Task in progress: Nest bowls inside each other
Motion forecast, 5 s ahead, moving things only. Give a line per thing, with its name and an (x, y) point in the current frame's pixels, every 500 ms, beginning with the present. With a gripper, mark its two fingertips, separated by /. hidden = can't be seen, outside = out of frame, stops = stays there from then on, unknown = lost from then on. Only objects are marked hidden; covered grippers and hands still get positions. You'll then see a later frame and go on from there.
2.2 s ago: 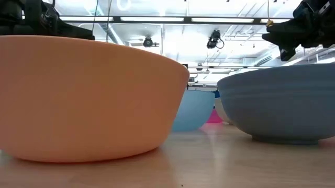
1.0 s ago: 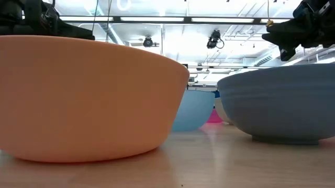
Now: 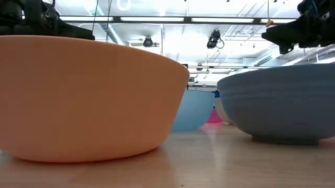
robot's left gripper: (94, 37)/(92, 33) (94, 36)/(92, 32) (92, 22)/(89, 17) (91, 19)/(88, 12) (99, 37)/(98, 31) (113, 49)/(113, 45) (72, 81)/(67, 77) (57, 88)/(50, 88) (59, 94)/(53, 93) (57, 104)/(53, 103) (61, 102)/(61, 102)
robot's right gripper: (266, 32)/(262, 36) (268, 5)/(265, 11) (269, 3)/(265, 9) (269, 2)/(265, 8) (257, 25)/(256, 29) (234, 25)/(234, 29) (225, 18)/(226, 29) (225, 7)/(224, 22) (227, 3)/(225, 18) stops

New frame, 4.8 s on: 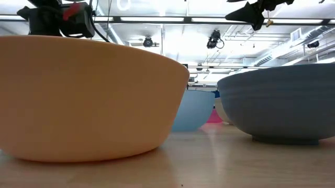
gray ribbed bowl: (287, 103) (287, 103) (287, 103) (287, 103) (287, 103) (287, 103) (287, 103) (287, 103) (279, 98) (241, 72) (203, 47)
light green bowl: hidden hidden hidden (156, 60) (160, 76) (164, 92) (166, 102) stops
robot's left gripper: (55, 104)/(52, 103) (68, 101)/(68, 101) (118, 47)/(118, 47) (148, 64)/(149, 64) (156, 67)/(158, 66) (157, 66)/(158, 62) (136, 49)/(137, 46) (123, 49)/(123, 46) stops
robot's right gripper: (228, 1)/(226, 16) (228, 1)/(226, 17) (228, 1)/(226, 17) outside/(226, 16) outside/(226, 15) (231, 3)/(228, 19) (274, 34)/(271, 54) (292, 81)/(289, 94) (291, 92)/(289, 101) (286, 102)/(286, 102) (204, 61)/(204, 61)

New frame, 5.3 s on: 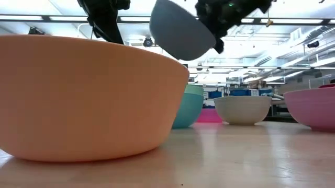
gray ribbed bowl: (181, 31) (167, 56) (170, 69) (170, 82) (170, 84) (169, 79) (169, 77) (169, 76) (171, 75) (196, 44) (247, 41)
robot's left gripper: (123, 49)/(123, 47) (116, 51)/(116, 48) (110, 51)/(109, 48) (110, 51)/(109, 48) (110, 51)/(109, 48) (110, 51)/(110, 48) (110, 51)/(110, 48) (110, 51)/(110, 48) (110, 51)/(110, 49) (107, 52)/(106, 50) (96, 49)/(93, 45)
robot's right gripper: (183, 48)/(183, 48) (171, 65)/(171, 65) (172, 77)/(172, 77) (172, 81)/(172, 81) (171, 80)/(172, 81) (170, 80)/(170, 80) (169, 79)/(169, 79) (169, 79)/(169, 79) (169, 79)/(169, 79) (188, 48)/(188, 48) (227, 53)/(227, 53)

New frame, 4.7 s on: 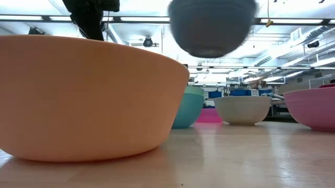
peach orange bowl: (84, 98) (84, 98) (84, 98) (84, 98) (84, 98) (76, 70) (98, 89) (97, 85) (97, 85) (97, 85) (52, 67)
gray ribbed bowl: (212, 25) (271, 52) (285, 90) (291, 104) stops
robot's left gripper: (105, 53)/(104, 50) (92, 43)/(88, 38) (87, 53)/(82, 46) (88, 62)/(83, 53) (83, 55)/(78, 42) (79, 98)/(73, 90) (83, 97)/(77, 86) (77, 76)/(69, 60) (94, 77)/(88, 61) (101, 93)/(97, 81) (99, 102)/(98, 100)
robot's right gripper: (205, 44)/(205, 44) (243, 71)/(243, 71) (254, 94)/(254, 95) (258, 94)/(256, 96) (247, 31)/(247, 36) (249, 9)/(249, 16) (249, 13)/(249, 21) (250, 14)/(249, 22) (252, 15)/(251, 22) stops

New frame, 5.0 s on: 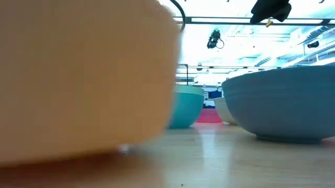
peach orange bowl: (52, 67) (71, 39) (154, 68) (163, 51) (168, 74) (170, 93) (171, 95) stops
gray ribbed bowl: (291, 104) (291, 104) (291, 104) (291, 104) (291, 104) (291, 104) (291, 104) (291, 104) (291, 104) (291, 104) (272, 81)
robot's left gripper: (99, 102)/(98, 100) (111, 75)/(111, 74) (155, 57)/(155, 57) (159, 49)/(159, 49) (164, 72)/(164, 72) (163, 86)/(164, 85) (167, 65)/(169, 62) (135, 7)/(135, 2) outside (88, 8)/(87, 2) (86, 9)/(86, 4)
robot's right gripper: (253, 15)/(251, 22) (252, 15)/(251, 22) (249, 17)/(249, 23) (247, 18)/(247, 24) (247, 18)/(247, 24) (247, 18)/(247, 24) (248, 18)/(248, 24) (279, 55)/(278, 60) (278, 76)/(277, 81) (282, 88)/(280, 92) (288, 108)/(286, 109)

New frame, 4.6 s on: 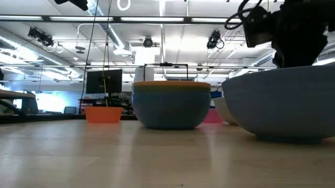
gray ribbed bowl: (291, 104) (267, 76) (243, 47) (215, 54) (186, 70) (172, 91) stops
beige ribbed bowl: (242, 110) (242, 110) (242, 110) (242, 110) (242, 110) (242, 110) (242, 110) (242, 110) (242, 110) (241, 107) (238, 100)
robot's right gripper: (285, 95)/(283, 98) (285, 107)/(285, 108) (244, 71)/(244, 71) (187, 49)/(187, 49) (180, 78)/(180, 78) (180, 81)/(182, 83) (213, 71)/(216, 71) (242, 83)/(247, 83) (241, 97)/(245, 97) (242, 100)/(246, 99) (248, 110)/(249, 109)

